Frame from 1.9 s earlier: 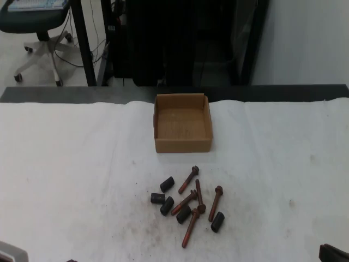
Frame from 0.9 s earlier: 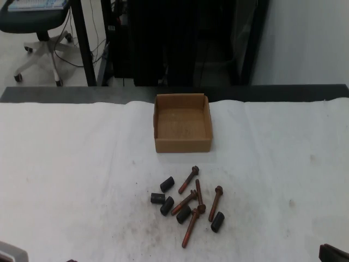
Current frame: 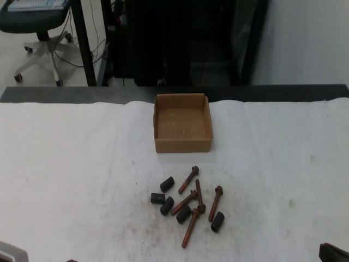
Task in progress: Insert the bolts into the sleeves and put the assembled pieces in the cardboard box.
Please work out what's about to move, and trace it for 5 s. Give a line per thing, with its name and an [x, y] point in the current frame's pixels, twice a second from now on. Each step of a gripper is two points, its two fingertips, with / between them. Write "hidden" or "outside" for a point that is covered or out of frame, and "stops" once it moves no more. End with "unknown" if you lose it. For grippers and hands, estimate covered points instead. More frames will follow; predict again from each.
rusty bolt: [189, 180] [189, 180] [189, 180] [189, 180] [189, 180] [189, 180] [189, 180] [189, 180] [187, 179] [184, 176] [188, 123]
left gripper: [70, 261]/[74, 261] [67, 194]/[72, 200] [84, 166]/[90, 172] [125, 149]/[130, 155] [176, 155]/[182, 161] [185, 166]/[196, 173] [185, 171]/[196, 176] [184, 176]/[193, 182] [185, 176]/[192, 181] [185, 173]/[190, 178] [188, 115]/[192, 119]
right gripper: [321, 252]/[325, 246] [347, 169]/[348, 164] [333, 143]/[337, 136] [309, 129]/[313, 122] [284, 133]/[286, 127] [282, 137]/[284, 129] [282, 138]/[284, 131] [282, 139]/[285, 132] [282, 139]/[285, 132] [282, 139]/[285, 132] [275, 141]/[277, 134]

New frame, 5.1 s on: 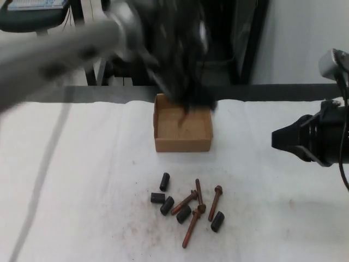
rusty bolt: [189, 110] [85, 121] [85, 150] [85, 180] [85, 209] [87, 204] [87, 204] [87, 205] [87, 205] [87, 205] [87, 199]
black sleeve: [165, 182] [165, 182] [165, 182] [165, 182] [165, 182] [165, 182] [165, 182] [165, 182] [163, 182] [163, 182] [161, 163]
left gripper: [189, 101]/[193, 105] [86, 106]/[91, 113] [87, 137]/[91, 144] [87, 168]/[91, 175] [88, 199]/[91, 206] [91, 193]/[94, 200] [91, 193]/[94, 200] [91, 194]/[94, 201] [91, 194]/[94, 201] [91, 194]/[94, 201] [91, 188]/[94, 195]
right gripper: [273, 141]/[275, 134] [216, 151]/[218, 143] [201, 154]/[198, 148] [185, 158]/[179, 154] [170, 161]/[159, 159] [168, 186]/[156, 182] [171, 181]/[159, 179] [175, 167]/[165, 164] [168, 186]/[158, 183] [168, 188]/[159, 186] [164, 169]/[156, 166]

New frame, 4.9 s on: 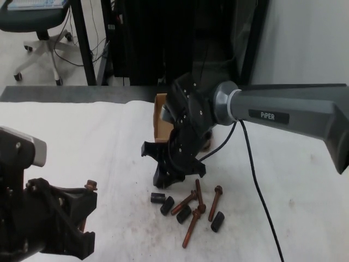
rusty bolt: [87, 205] [90, 176] [96, 38] [121, 61] [142, 80] [146, 83] [150, 86] [155, 88] [157, 86] [159, 86] [161, 89]
black sleeve: [161, 180] [160, 97] [209, 94] [187, 126] [168, 143] [161, 145] [159, 150] [161, 144] [165, 136] [168, 131] [167, 133]
left gripper: [91, 194]/[94, 201] [93, 163]/[97, 171] [91, 15]/[98, 23] [118, 42]/[123, 52] [141, 64]/[145, 75] [145, 67]/[150, 79] [150, 70]/[154, 80] [154, 71]/[158, 81] [157, 70]/[162, 80] [160, 70]/[164, 80] [163, 73]/[166, 83]
right gripper: [165, 185]/[156, 183] [163, 103]/[155, 99] [208, 105]/[209, 97] [185, 139]/[188, 128] [165, 159]/[169, 145] [160, 161]/[163, 146] [159, 166]/[161, 151] [160, 160]/[163, 145] [164, 152]/[166, 137] [166, 147]/[169, 132] [164, 150]/[168, 134]

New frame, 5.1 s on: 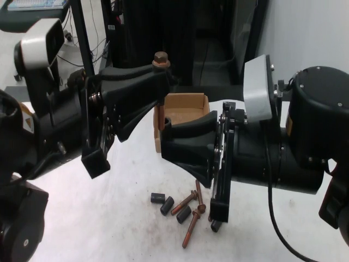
rusty bolt: [161, 90] [156, 75] [156, 75] [155, 75] [158, 89] [161, 102] [164, 116] [176, 94] [188, 73] [179, 111] [177, 128]
black sleeve: [166, 134] [161, 146] [161, 141] [158, 131] [160, 124] [161, 116] [163, 109] [176, 88] [188, 67] [178, 107] [176, 126]
left gripper: [163, 74]/[166, 83] [159, 58]/[162, 68] [159, 59]/[162, 69] [158, 58]/[162, 68] [153, 55]/[159, 67] [148, 51]/[156, 65] [143, 47]/[153, 63] [142, 73]/[149, 84] [140, 98]/[145, 105] [139, 139]/[143, 146] [144, 151]/[147, 158]
right gripper: [164, 150]/[167, 135] [160, 163]/[162, 147] [160, 158]/[162, 142] [157, 148]/[160, 133] [158, 140]/[161, 125] [160, 132]/[163, 118] [161, 124]/[164, 110] [174, 99]/[175, 88] [188, 73]/[187, 66] [184, 107]/[176, 104] [194, 108]/[183, 106]

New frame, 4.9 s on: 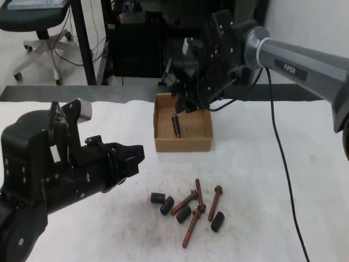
left gripper: [139, 148]/[142, 154] [163, 164]/[166, 171] [181, 186]/[182, 192] [193, 188]/[198, 192] [188, 190]/[197, 196] [185, 198]/[193, 206] [184, 199]/[192, 208] [184, 199]/[191, 207] [185, 198]/[190, 204] [185, 197]/[191, 203] [184, 197]/[192, 206]
right gripper: [189, 110]/[177, 109] [212, 98]/[204, 93] [261, 144]/[258, 137] [314, 206]/[316, 196] [324, 227]/[325, 217] [324, 227]/[325, 217] [324, 227]/[325, 217] [324, 227]/[325, 217] [324, 227]/[325, 217] [324, 229]/[325, 218] [325, 233]/[326, 221]

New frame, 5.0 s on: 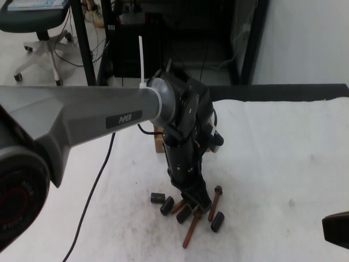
rusty bolt: [184, 201] [184, 201] [182, 199] [177, 133] [142, 135] [80, 200] [50, 209] [48, 221] [48, 220] [53, 193] [58, 165]
black sleeve: [158, 198] [158, 198] [152, 185] [152, 182] [152, 180] [152, 180] [152, 180] [152, 180] [152, 174] [148, 142] [145, 110]
black sleeve: [167, 206] [167, 206] [162, 197] stops
left gripper: [184, 197]/[192, 206] [183, 198]/[191, 207] [182, 196]/[187, 202] [177, 129]/[182, 134] [143, 126]/[148, 132] [83, 186]/[87, 195] [54, 194]/[58, 204] [53, 205]/[57, 214] [52, 205]/[57, 214] [56, 178]/[61, 188] [59, 152]/[66, 161]
right gripper: [325, 233]/[326, 221] [325, 233]/[326, 221] [325, 233]/[326, 221] [312, 206]/[313, 195] [262, 178]/[262, 169] [183, 163]/[181, 155] [153, 175]/[151, 164] [151, 186]/[149, 173] [151, 178]/[148, 167] [149, 147]/[146, 137] [147, 116]/[144, 107]

